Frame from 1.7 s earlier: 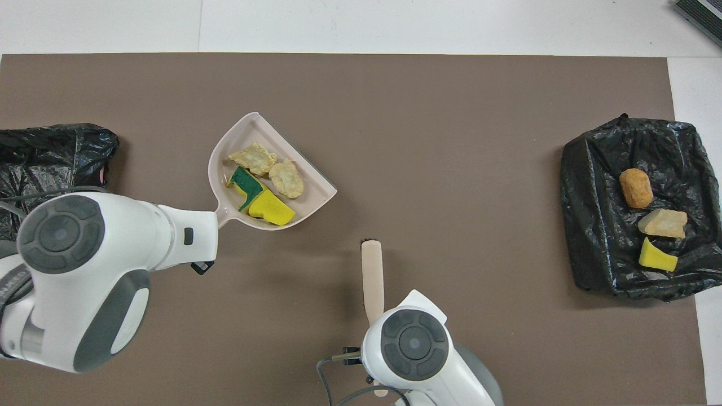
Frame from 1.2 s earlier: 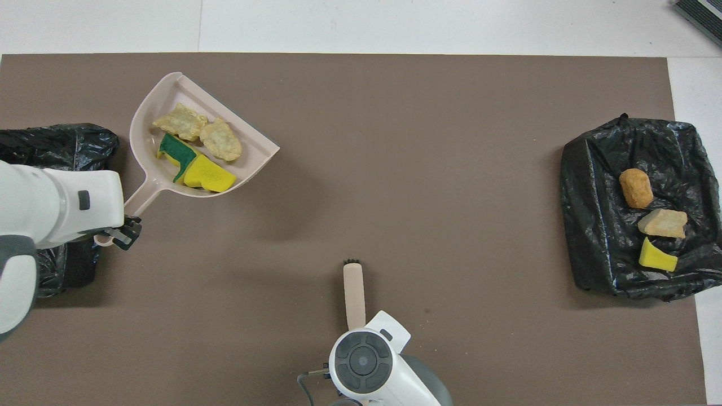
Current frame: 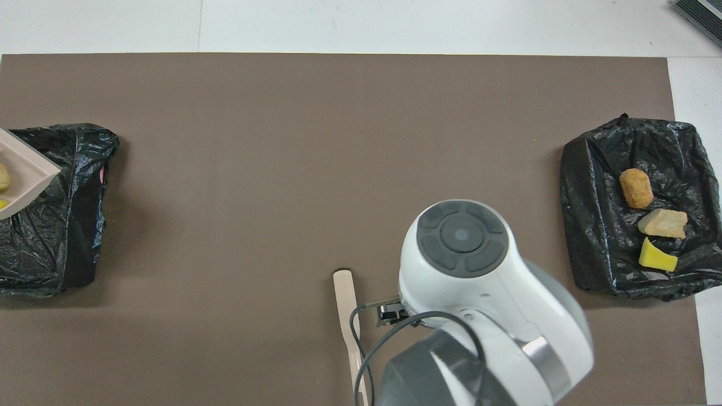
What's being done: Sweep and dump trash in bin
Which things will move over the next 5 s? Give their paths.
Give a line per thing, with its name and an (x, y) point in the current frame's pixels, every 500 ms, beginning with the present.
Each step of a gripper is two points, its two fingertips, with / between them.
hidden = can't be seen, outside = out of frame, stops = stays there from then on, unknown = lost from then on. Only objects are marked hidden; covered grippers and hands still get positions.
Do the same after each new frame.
beige dustpan: (0, 175) (0, 187) (0, 200) (0, 211) (0, 212) (0, 209) hidden hidden (0, 192) (19, 155) (70, 124)
small croissant: (0, 175) hidden hidden (0, 231) (21, 234) (46, 237) stops
yellow sponge piece: (0, 209) hidden hidden hidden hidden (0, 242) stops
robot's right gripper: (448, 311)/(394, 321) (550, 244)/(497, 266) (625, 217)/(570, 236) (659, 206)/(596, 210) (692, 202)/(629, 201) (701, 197)/(636, 196) (693, 208)/(629, 205) stops

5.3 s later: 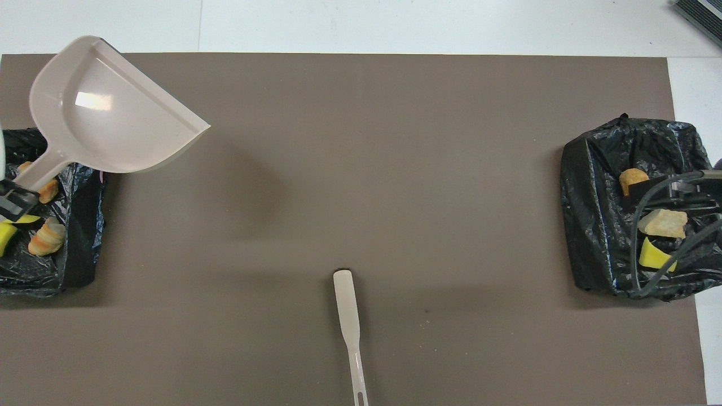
beige dustpan: (106, 114) (229, 125) (319, 134) (341, 144) (347, 156) stops
robot's left gripper: (27, 197)/(9, 184) (183, 208)/(166, 200) (315, 211)/(299, 207) (345, 212)/(330, 211) (355, 219)/(341, 219) (359, 213)/(340, 215) (360, 200)/(316, 206) (287, 186)/(239, 191) (213, 206)/(161, 208) (148, 216)/(96, 220) (83, 220)/(30, 219)

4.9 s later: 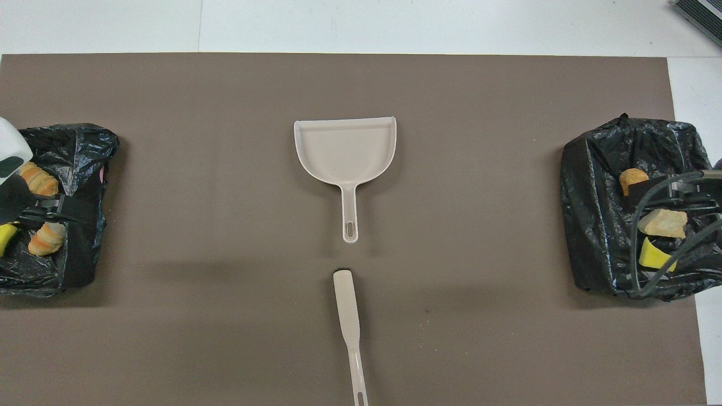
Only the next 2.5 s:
robot's left gripper: (93, 220)/(40, 219) (61, 199)/(3, 196) (41, 194)/outside (73, 190)/(3, 189) (72, 200)/(3, 199) (72, 209)/(5, 210)

